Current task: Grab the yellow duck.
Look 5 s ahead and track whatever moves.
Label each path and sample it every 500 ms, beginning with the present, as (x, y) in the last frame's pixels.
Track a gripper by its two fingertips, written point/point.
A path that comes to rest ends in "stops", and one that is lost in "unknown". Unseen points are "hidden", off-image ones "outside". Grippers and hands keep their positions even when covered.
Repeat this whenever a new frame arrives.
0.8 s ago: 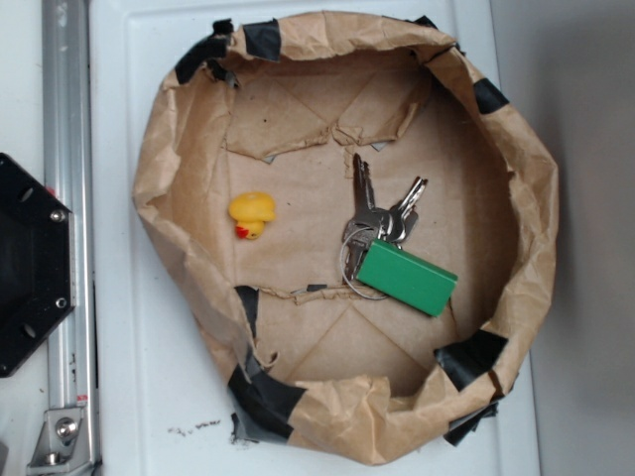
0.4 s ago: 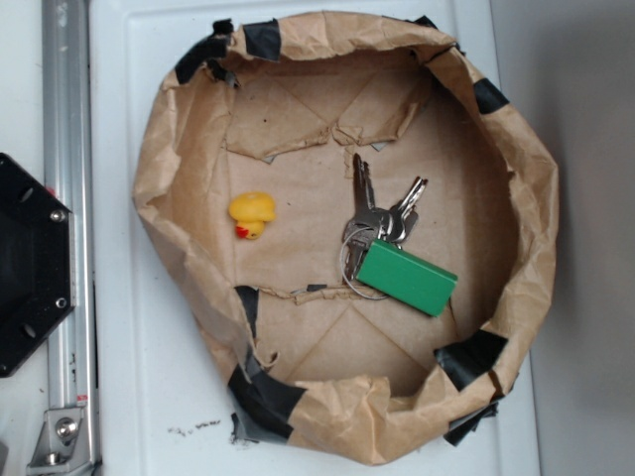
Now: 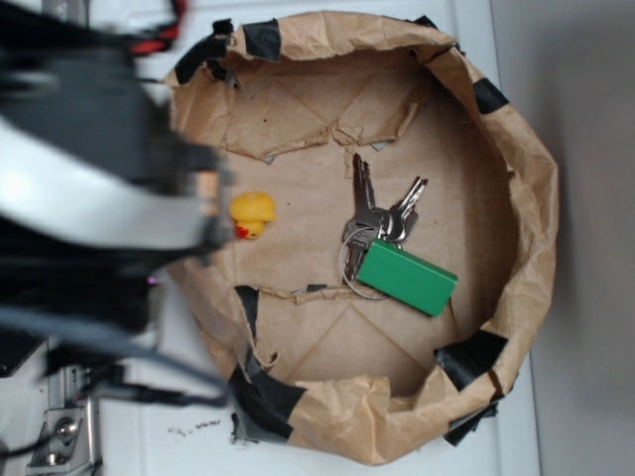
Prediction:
black robot gripper: (226, 234)/(224, 173) (234, 230)/(241, 150) (241, 226)/(257, 128) (238, 227)/(258, 123) (238, 227)/(258, 123) (233, 231)/(251, 125) (240, 227)/(256, 126) (247, 223)/(261, 127) (251, 218)/(265, 127) (252, 218)/(265, 128) (250, 227)/(262, 134)

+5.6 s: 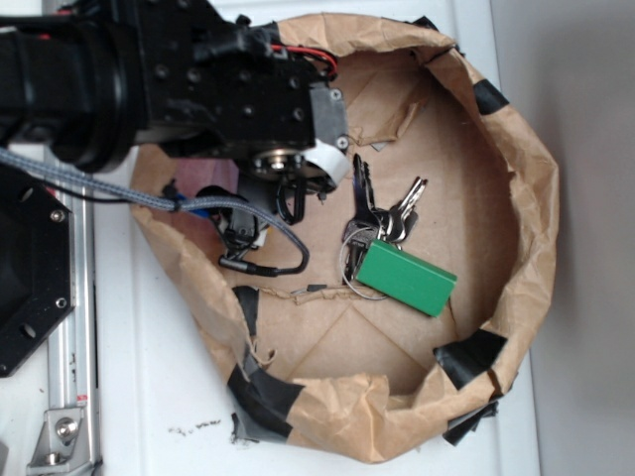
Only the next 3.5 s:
black robot gripper: (247, 237)/(258, 141) (251, 259)/(261, 160) (241, 286)/(254, 186) (243, 283)/(256, 185) (246, 282)/(264, 183) (257, 289)/(279, 185) (265, 278)/(283, 196) (271, 262)/(284, 208)

